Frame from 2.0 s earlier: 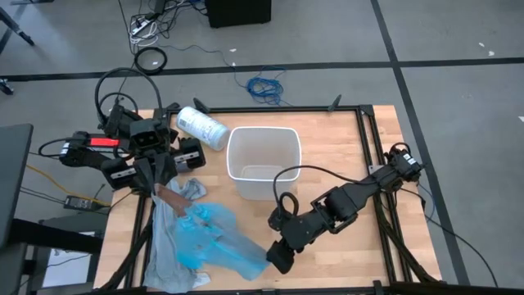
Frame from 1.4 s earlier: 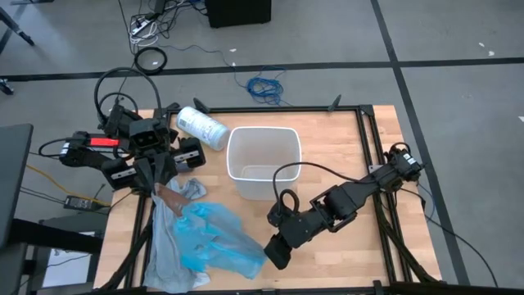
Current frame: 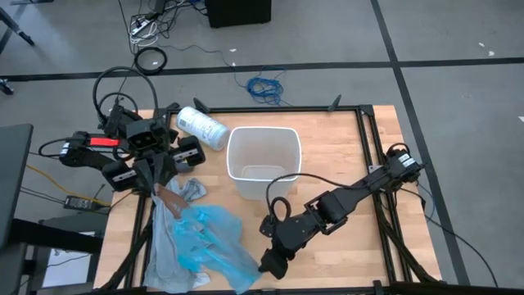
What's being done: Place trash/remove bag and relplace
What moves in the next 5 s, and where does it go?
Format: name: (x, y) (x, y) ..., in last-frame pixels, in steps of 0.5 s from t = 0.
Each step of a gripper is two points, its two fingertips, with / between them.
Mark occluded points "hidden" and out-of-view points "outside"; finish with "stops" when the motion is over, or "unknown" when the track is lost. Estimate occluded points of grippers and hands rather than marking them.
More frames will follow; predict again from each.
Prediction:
blue plastic trash bag: (210, 243) (210, 242) (217, 244) (218, 239) (213, 223) (209, 215) (208, 217) (207, 219) (205, 219) (212, 214) (224, 207)
robot's left gripper: (156, 192)/(155, 192) (156, 192)/(155, 192) (162, 195)/(161, 195) (182, 186)/(181, 186) (165, 161)/(164, 161) (157, 165)/(157, 165) (157, 171)/(156, 171) (157, 171)/(156, 171) (157, 171)/(156, 171) (167, 173)/(166, 174) (190, 144)/(190, 145)
robot's right gripper: (260, 271)/(263, 265) (259, 269)/(260, 267) (272, 249)/(272, 249) (277, 235)/(277, 235) (272, 247)/(272, 239) (269, 233)/(269, 221) (271, 217)/(272, 206) (263, 212)/(264, 201) (257, 208)/(258, 199) (256, 196)/(260, 190) (239, 196)/(242, 187)

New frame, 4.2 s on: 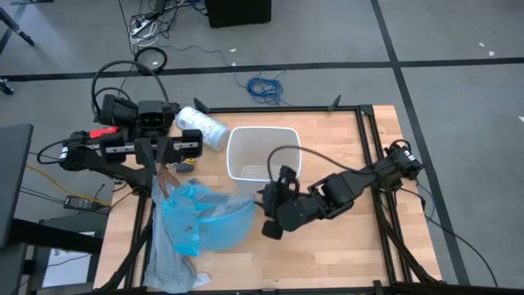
blue plastic trash bag: (205, 219) (217, 212) (230, 206) (243, 205) (244, 204) (245, 203) (247, 201) (243, 196) (231, 188) (216, 178) (202, 168)
robot's left gripper: (156, 172)/(156, 172) (183, 163)/(183, 164) (194, 144)/(194, 144) (208, 146)/(207, 146) (213, 140)/(213, 140) (215, 132)/(215, 132) (199, 118)/(198, 118) (181, 91)/(180, 91) (179, 89)/(178, 89) (155, 59)/(155, 59) (140, 67)/(140, 67)
robot's right gripper: (255, 202)/(258, 193) (251, 192)/(256, 186) (238, 177)/(241, 168) (227, 166)/(230, 152) (225, 163)/(228, 151) (228, 166)/(228, 164) (229, 170)/(229, 169) (229, 172)/(229, 172) (256, 121)/(259, 113) (265, 159)/(266, 150) (235, 177)/(234, 163)

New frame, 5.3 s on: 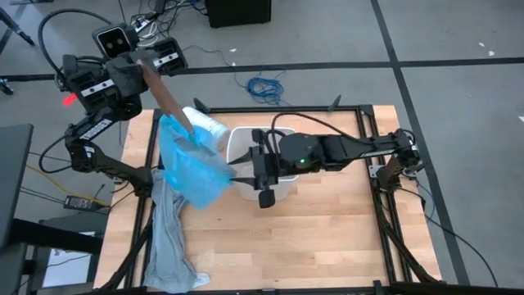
blue plastic trash bag: (193, 162) (193, 175) (196, 183) (210, 173) (217, 157) (219, 137) (221, 116) (251, 100) (282, 92) (294, 110) (302, 123)
robot's left gripper: (141, 67)/(140, 67) (120, 68)/(119, 68) (120, 88)/(119, 89) (166, 113)/(165, 113) (172, 20)/(172, 20) (202, 0)/(202, 0) (231, 35)/(230, 35) (243, 70)/(243, 70) (244, 48)/(243, 48) (257, 54)/(256, 54) (267, 62)/(267, 62)
robot's right gripper: (231, 177)/(229, 163) (233, 183)/(231, 172) (236, 163)/(236, 155) (227, 153)/(227, 143) (235, 122)/(238, 113) (248, 109)/(254, 101) (251, 110)/(257, 101) (281, 77)/(289, 70) (327, 46)/(337, 40) (341, 45)/(350, 41) (288, 77)/(288, 77)

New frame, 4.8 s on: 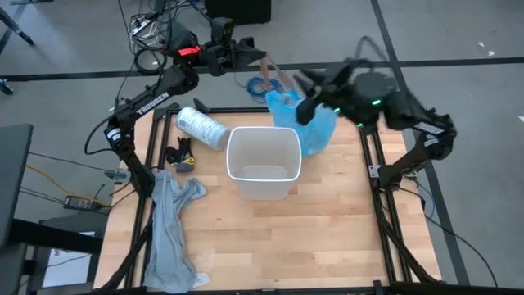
blue plastic trash bag: (302, 121) (303, 125) (299, 125) (299, 127) (298, 128) (298, 129) (298, 125) (294, 125) stops
white plastic bin: (264, 162) (264, 162) (264, 162) (264, 162) (264, 162) (264, 162) (278, 161) (279, 157) (282, 159) (279, 167) (277, 175)
robot's left gripper: (265, 55)/(265, 55) (266, 82)/(265, 83) (288, 87)/(282, 93) (280, 80)/(273, 85) (259, 73)/(255, 74) (259, 80)/(256, 80) (255, 77)/(252, 77) (253, 74)/(250, 74) (266, 93)/(264, 93) (272, 115)/(270, 116) (248, 93)/(243, 94)
robot's right gripper: (296, 75)/(301, 70) (296, 70)/(303, 64) (284, 92)/(298, 72) (282, 89)/(296, 72) (284, 102)/(292, 88) (286, 123)/(290, 109) (308, 110)/(308, 109) (316, 106)/(316, 106) (296, 111)/(296, 111) (282, 136)/(282, 136) (295, 116)/(295, 116)

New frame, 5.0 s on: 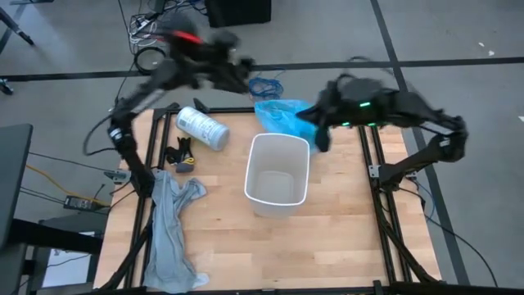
gray cloth: (172, 234) (172, 234) (172, 234) (172, 234) (172, 234) (172, 234) (172, 233) (172, 227) (173, 218) stops
robot's left gripper: (248, 93)/(243, 94) (171, 121)/(170, 122) (190, 166)/(190, 166) (202, 216)/(202, 217) (201, 250)/(201, 250) (195, 283)/(194, 285) outside (181, 278)/(181, 287) (189, 250)/(190, 258) (208, 224)/(208, 224) (214, 225)/(214, 227)
robot's right gripper: (295, 116)/(295, 116) (343, 109)/(343, 109) (332, 116)/(332, 116) (331, 118)/(331, 118) (334, 122)/(334, 122) (334, 127)/(334, 127) (334, 127)/(334, 127) (334, 126)/(334, 126) (334, 126)/(334, 126) (332, 126)/(332, 126) (327, 132)/(327, 132)

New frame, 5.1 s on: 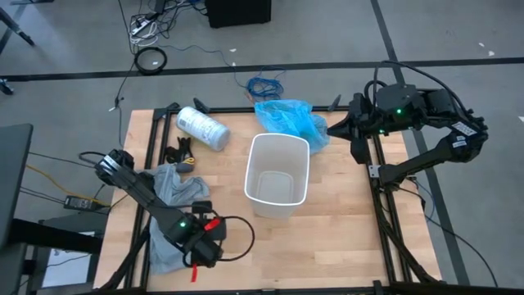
white plastic bin: (277, 175) (277, 175) (277, 174) (281, 171) (286, 169) stops
gray cloth: (175, 217) (176, 218) (177, 218) (180, 219) (180, 219) (177, 219) (176, 219) (178, 216) (195, 195) (226, 157) (216, 107)
robot's left gripper: (211, 230)/(211, 234) (212, 238)/(214, 247) (214, 244)/(214, 244) (237, 222)/(237, 222) (213, 234)/(213, 239) (199, 250)/(201, 260) (190, 254)/(193, 262) (193, 252)/(193, 252) (226, 210)/(226, 210) (223, 139)/(223, 139) (208, 70)/(208, 70)
robot's right gripper: (327, 133)/(327, 132) (327, 137)/(328, 128) (329, 134)/(331, 124) (329, 134)/(331, 124) (334, 141)/(337, 131) (334, 142)/(336, 132) (335, 144)/(337, 134) (337, 145)/(339, 135) (330, 144)/(332, 134) (323, 153)/(320, 142) (290, 175)/(286, 156)

